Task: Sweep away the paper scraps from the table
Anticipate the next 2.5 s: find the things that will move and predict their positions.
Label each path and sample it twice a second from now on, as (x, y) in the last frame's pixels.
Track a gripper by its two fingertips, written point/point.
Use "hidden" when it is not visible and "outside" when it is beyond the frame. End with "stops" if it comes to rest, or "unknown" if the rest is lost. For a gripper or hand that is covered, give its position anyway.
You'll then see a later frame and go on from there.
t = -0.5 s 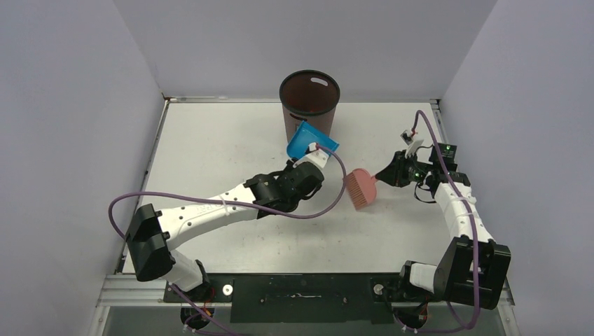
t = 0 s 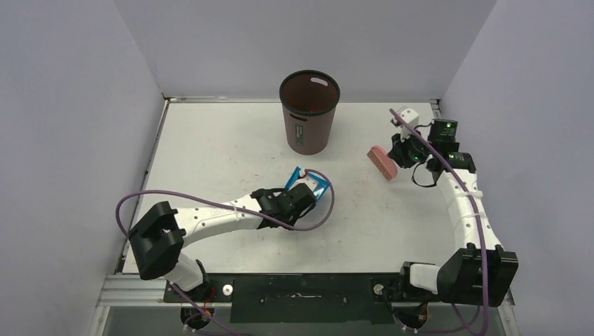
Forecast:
blue dustpan: (307, 187) (315, 201) stops
pink hand brush: (385, 162) hidden (367, 198) stops
robot's left gripper: (285, 216)/(289, 219) (295, 223)/(300, 227) (294, 220)/(305, 227) (270, 187)/(297, 199) (241, 181)/(270, 186) (244, 182)/(273, 190)
robot's right gripper: (389, 154)/(392, 152) (372, 181)/(374, 178) (358, 200)/(366, 187) (350, 194)/(368, 175) (368, 158)/(393, 155) (378, 155)/(403, 154)

